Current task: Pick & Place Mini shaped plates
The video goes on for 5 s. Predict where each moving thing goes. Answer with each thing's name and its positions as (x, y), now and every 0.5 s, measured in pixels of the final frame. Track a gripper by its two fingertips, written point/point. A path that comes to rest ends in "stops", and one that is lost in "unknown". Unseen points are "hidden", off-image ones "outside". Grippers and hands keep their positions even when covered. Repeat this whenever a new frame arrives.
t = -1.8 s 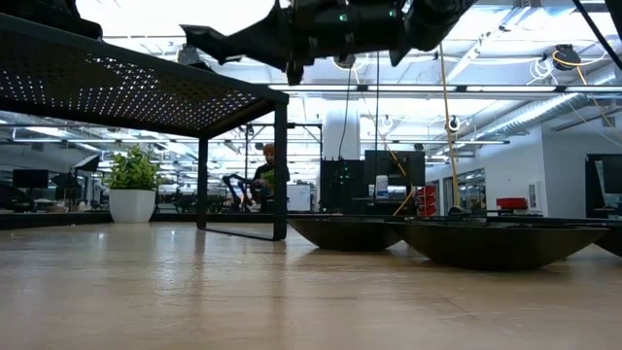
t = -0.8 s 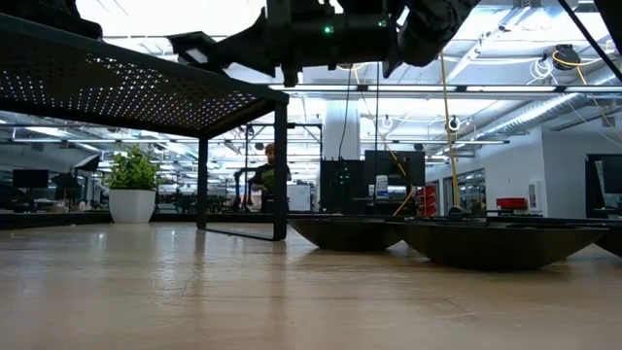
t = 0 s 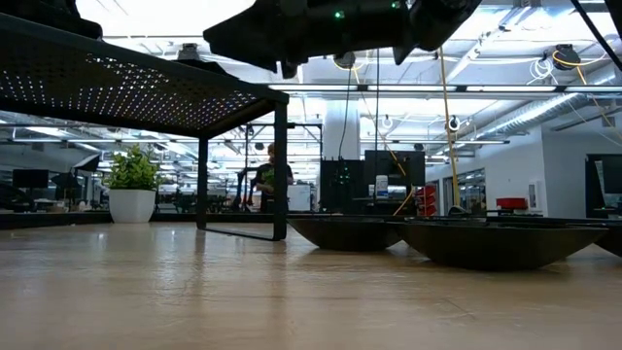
black square mini plate: hidden hidden hidden hidden hidden hidden hidden (516, 223) (475, 149) (340, 8) (231, 10)
robot's right gripper: (205, 34)/(211, 45) (225, 48)/(232, 51) (282, 61)/(286, 61) (442, 144)/(441, 145) (510, 177)/(505, 189) (526, 222)/(520, 232) (516, 235)/(513, 239) (513, 237)/(512, 238) (456, 145)/(456, 145) (327, 12)/(327, 12) (232, 14)/(232, 14)

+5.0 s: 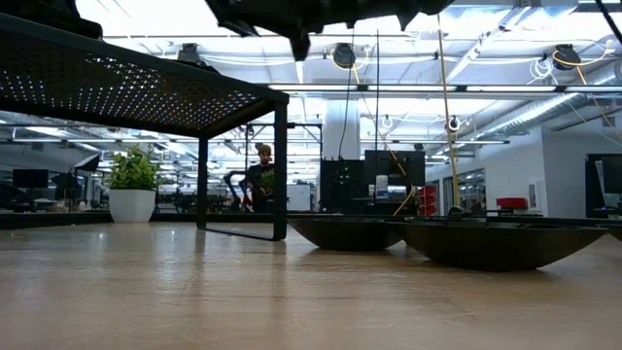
black square mini plate: (231, 10) (205, 34) (197, 54) (194, 53) (191, 53) stops
robot's right gripper: (232, 14)/(232, 14) (214, 34)/(214, 34) (206, 45)/(207, 48) (202, 42)/(207, 56) (203, 40)/(207, 55) (239, 28)/(240, 44) (421, 128)/(409, 140) (476, 211)/(476, 213) (453, 221)/(457, 226) (428, 213)/(433, 219) (431, 235)/(436, 240)

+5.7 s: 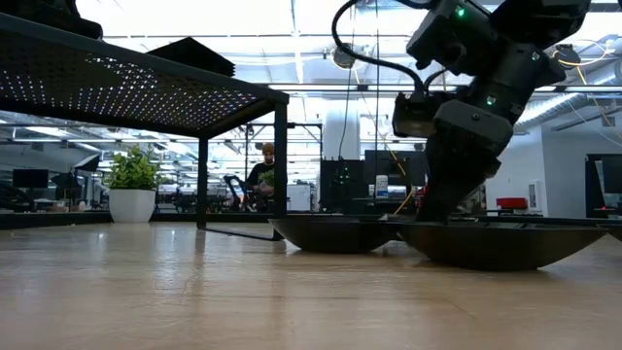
black square mini plate: (191, 64) (191, 64) (191, 64) (191, 64) (191, 64) (191, 64) (191, 64) (191, 64) (191, 64) (191, 68) (188, 80)
black square mini plate: (191, 57) (191, 57) (191, 57) (191, 57) (191, 57) (191, 57) (191, 57) (191, 57) (191, 57) (190, 63) (187, 75)
black square mini plate: (408, 223) (326, 134) (244, 45) (186, 24) (188, 51) (190, 52) (190, 52) (190, 52) (190, 52) (189, 58) (186, 71)
robot's right gripper: (417, 230)/(417, 230) (361, 100)/(361, 100) (252, 0)/(252, 0) (207, 36)/(207, 36) (204, 29)/(208, 38) (211, 7)/(214, 20) (212, 31)/(213, 31) (215, 40)/(215, 40) (208, 7)/(208, 7) (186, 50)/(186, 50) (202, 78)/(202, 78)

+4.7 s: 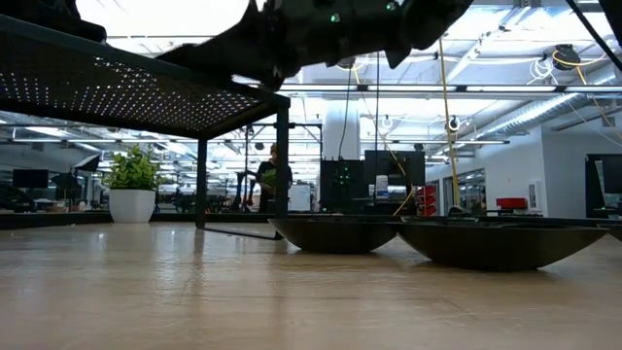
black square mini plate: (191, 71) (187, 86) (192, 87) (197, 88) stops
black square mini plate: (190, 66) (186, 82) (191, 83) (196, 84) stops
black square mini plate: (189, 61) (185, 78) (190, 79) (195, 81) stops
black rounded mini plate: hidden hidden hidden hidden hidden hidden (475, 10) (433, 29) (401, 54) (396, 53) (393, 52)
black perforated metal rack: (127, 122) (127, 122) (133, 122) (138, 121) stops
robot's left gripper: (119, 81)/(112, 54) (119, 81)/(112, 54) (119, 81)/(112, 54) (119, 81)/(112, 54) (119, 81)/(112, 54) (119, 81)/(112, 54) (119, 81)/(112, 54) (119, 81)/(112, 54) (125, 60)/(130, 36) (144, 43)/(143, 9) (268, 28)/(282, 8)
robot's right gripper: (189, 55)/(189, 55) (213, 92)/(213, 92) (299, 109)/(300, 109) (498, 164)/(499, 167) outside outside (513, 70)/(513, 70) (440, 14)/(440, 14) (412, 62)/(412, 62) (407, 49)/(407, 49) (405, 51)/(405, 51)

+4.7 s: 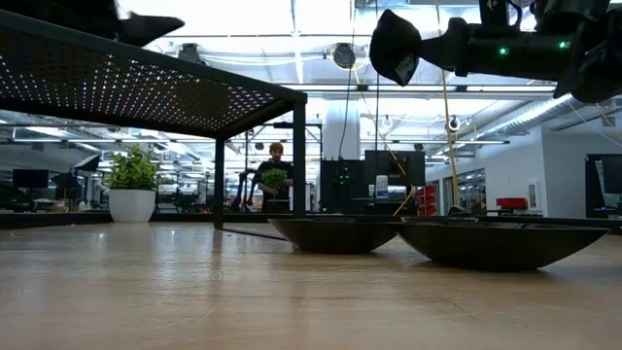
black rounded mini plate: (396, 48) (392, 54) (392, 52) (391, 50) (343, 23) (205, 4) (169, 41) (163, 56) stops
robot's left gripper: (177, 17)/outside (310, 32)/(331, 23) (350, 37)/(375, 37) (359, 46)/(379, 42) (335, 20)/(336, 20) (206, 19)/(206, 18) (161, 50)/(161, 50) (154, 62)/(156, 60) (160, 62)/(169, 54) (173, 58)/(187, 42) (177, 56)/(191, 41)
robot's right gripper: (407, 47)/(407, 47) (403, 54)/(403, 54) (403, 52)/(403, 52) (402, 49)/(402, 49) (398, 39)/(403, 45) (398, 35)/(404, 43) (399, 34)/(404, 41) (399, 34)/(404, 42) (395, 53)/(402, 62) (390, 166)/(400, 169) (445, 228)/(454, 230)

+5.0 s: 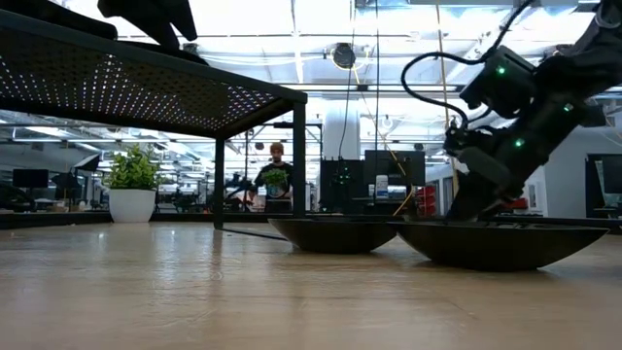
black rounded mini plate: (437, 226) (437, 226) (431, 205) (382, 92) (381, 69) (374, 64) (366, 59) (365, 48) (353, 36) hidden (156, 1)
robot's left gripper: (177, 56)/(191, 41) (177, 56)/(191, 42) (185, 54)/(199, 40) (263, 23)/(277, 3) (327, 45)/(344, 41) (331, 51)/(348, 46) (322, 28)/(339, 22) (326, 42)/(343, 34) (333, 41)/(334, 41) (265, 6)/(265, 6) (131, 6)/(132, 6)
robot's right gripper: (445, 228)/(454, 230) (447, 228)/(454, 233) (435, 204)/(435, 204) (391, 90)/(391, 90) (389, 63)/(389, 63) (378, 57)/(378, 57) (376, 54)/(376, 54) (374, 40)/(374, 40) (373, 44)/(373, 45) (369, 51)/(374, 56) (370, 51)/(374, 56)

